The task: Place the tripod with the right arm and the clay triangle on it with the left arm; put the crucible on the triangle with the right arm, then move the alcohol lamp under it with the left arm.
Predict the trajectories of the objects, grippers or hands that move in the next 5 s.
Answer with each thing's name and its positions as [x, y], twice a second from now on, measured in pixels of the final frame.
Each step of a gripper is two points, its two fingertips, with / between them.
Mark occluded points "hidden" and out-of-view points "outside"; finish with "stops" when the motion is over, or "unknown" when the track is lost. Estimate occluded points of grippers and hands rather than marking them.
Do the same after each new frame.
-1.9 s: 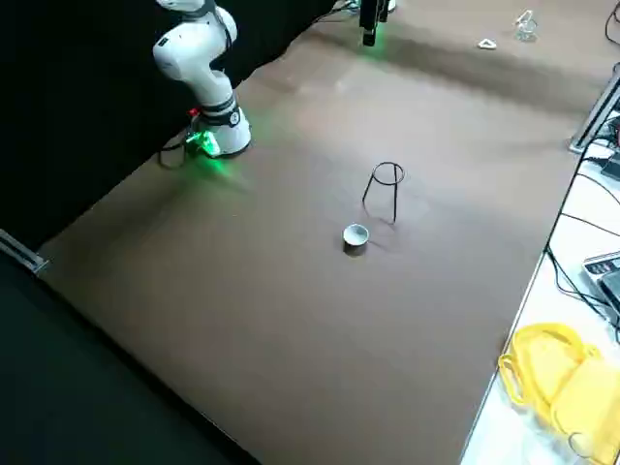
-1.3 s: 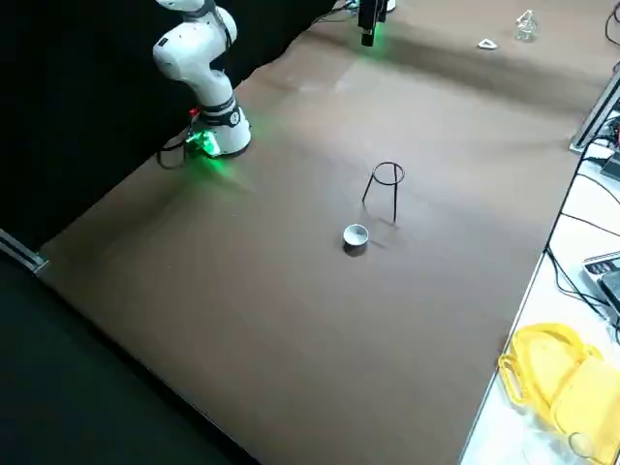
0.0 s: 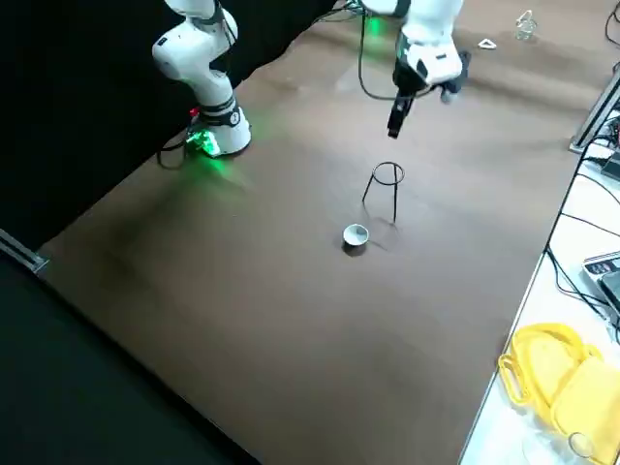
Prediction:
black metal tripod: [385, 190] [385, 190] [385, 190] [385, 190] [385, 190] [385, 190] [387, 189] [395, 181] [413, 144] [429, 111] [441, 88]
robot's left gripper: outside [515, 4]/outside [502, 29]/[520, 23] [489, 43]/[506, 37] [487, 43]/[503, 39] [488, 43]/[502, 39] [488, 42]/[502, 38] [487, 41]/[500, 38] [488, 41]/[498, 39] stops
robot's right gripper: [394, 136]/[403, 114] [393, 170]/[401, 150] [389, 184]/[396, 165] [384, 197]/[390, 177] [388, 192]/[393, 174] [389, 195]/[392, 181] [390, 191]/[391, 183] [391, 188]/[391, 185] [409, 161]/[410, 159] [425, 95]/[426, 93] [432, 62]/[434, 60]

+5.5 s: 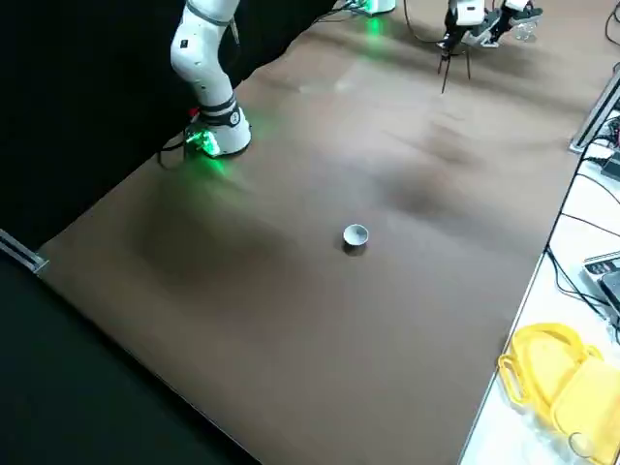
white clay triangle: [489, 44] [489, 44] [489, 44] [493, 41] [497, 38] hidden hidden hidden [474, 34] [466, 41] [459, 47]
robot's left gripper: [491, 41]/[494, 40] [491, 41]/[494, 40] [490, 42]/[493, 41] [489, 42]/[492, 41] [498, 34]/[501, 33] [506, 9]/[507, 8] [497, 5]/[497, 4] [477, 15]/[477, 13] [474, 29]/[473, 28] [465, 39]/[464, 38] [461, 44]/[461, 43]
robot's right gripper: [445, 58]/[446, 57] [451, 59]/[453, 58] [450, 58]/[452, 56] [449, 62]/[450, 61] [447, 63]/[454, 58] [450, 54]/[463, 45] [460, 38]/[472, 27] [449, 48]/[459, 34] [431, 75]/[440, 60] [417, 73]/[425, 55] [395, 39]/[404, 22]

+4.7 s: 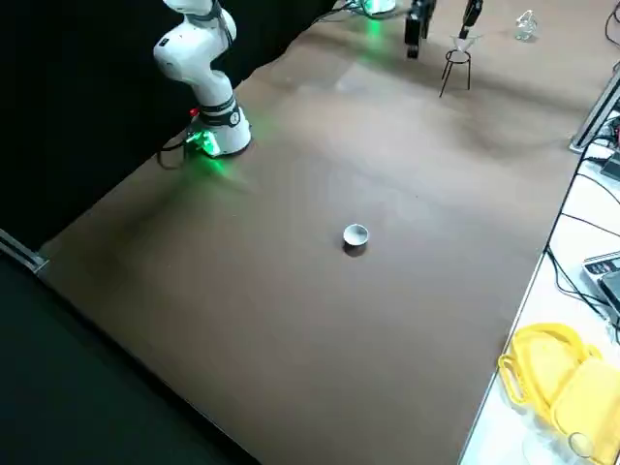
white clay triangle: [463, 44] [457, 48] [458, 51] stops
robot's left gripper: [465, 40]/[464, 39] [458, 47]/[457, 46] [458, 48]/[458, 47] [461, 48]/[461, 47] [460, 48]/[460, 47] [458, 49]/[459, 48] [458, 51]/[458, 46] [470, 45]/[469, 38] [507, 17]/[508, 9] [524, 6]/outside outside
robot's right gripper: [412, 56]/[420, 38] [393, 43]/[403, 23] [392, 42]/[403, 20] [385, 51]/[399, 28] [392, 49]/[405, 26] [392, 49]/[406, 26] [393, 48]/[406, 26] [394, 47]/[407, 25] [393, 56]/[405, 34] [393, 111]/[406, 87] [366, 193]/[380, 171]

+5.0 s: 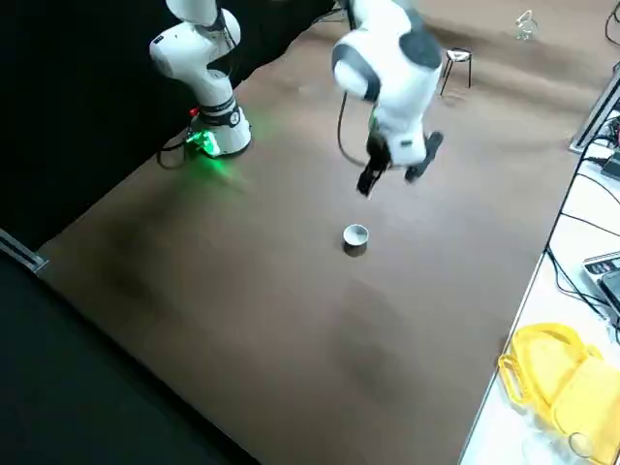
white ceramic crucible: [356, 235] [356, 235] [356, 235] [356, 235] [365, 220] [379, 198] [393, 176] [418, 118] [436, 82] [449, 63] [461, 45]
glass alcohol lamp: [525, 27] [525, 27] [525, 27] [525, 27] [525, 27] [524, 27] [523, 27] [522, 30] [508, 39] [488, 49] [469, 59]
robot's left gripper: outside outside outside [534, 1]/[556, 4] [524, 17]/[545, 21] [518, 21]/[540, 25] [512, 31]/[534, 34] [513, 33]/[535, 36] [507, 39]/[527, 42] [480, 46]/[498, 53] [464, 58]/[482, 65]
robot's right gripper: [366, 193]/[380, 171] [341, 231]/[352, 208] [341, 242]/[350, 221] [347, 247]/[352, 233] [349, 249]/[352, 240] [354, 241]/[355, 239] [386, 195]/[386, 193] [420, 121]/[420, 119] [430, 74]/[431, 72] [443, 39]/[445, 38] [452, 43]/[453, 41]

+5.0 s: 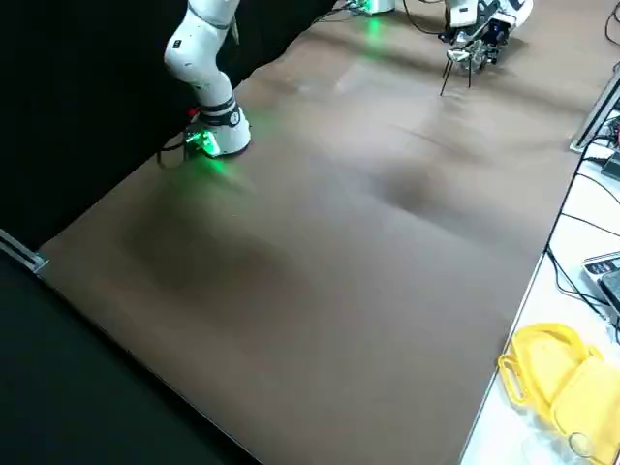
glass alcohol lamp: [469, 59] [467, 63] [465, 67] [464, 69] [464, 70] [465, 70] [464, 70] [463, 71] [460, 74] [458, 76] [455, 77]
robot's left gripper: [464, 58]/[482, 65] [458, 67]/[476, 73] [457, 69]/[475, 75] [454, 71]/[473, 77] [453, 70]/[474, 77] [460, 63]/[482, 70] [467, 58]/[489, 64] [467, 60]/[486, 65] [461, 64]/[476, 69] [456, 68]/[469, 72] [452, 70]/[464, 74]
robot's right gripper: [452, 43]/[453, 41] [454, 49]/[455, 47] [452, 53]/[453, 52] [452, 53]/[454, 51] [453, 55]/[459, 48] [454, 56]/[468, 40] [461, 44]/[476, 27] [453, 51]/[466, 34] [432, 65]/[441, 45] [419, 55]/[429, 37] [396, 38]/[412, 15]

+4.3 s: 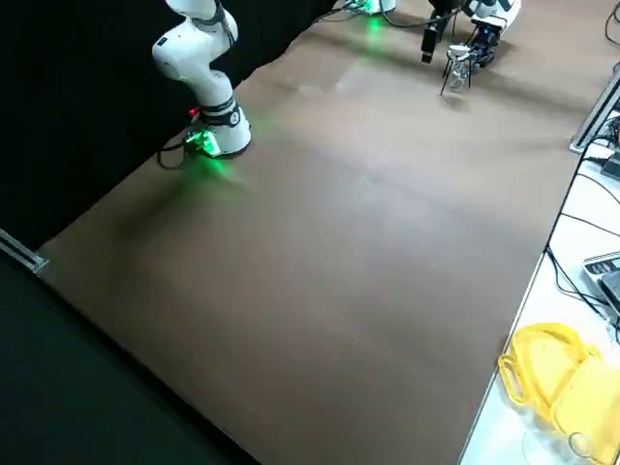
robot's left gripper: [459, 66]/[471, 70] [452, 69]/[465, 74] [451, 70]/[464, 74] [461, 66]/[484, 72] [489, 44]/[513, 49] [515, 10]/[541, 16] outside outside outside outside outside
robot's right gripper: [426, 61]/[435, 42] [404, 44]/[418, 23] [390, 33]/[405, 10] [390, 39]/[404, 18] [392, 35]/[406, 14] [397, 27]/[410, 6] [397, 28]/[410, 6] [392, 31]/[406, 9] [374, 47]/[391, 23] [368, 47]/[384, 23] [370, 45]/[385, 21]

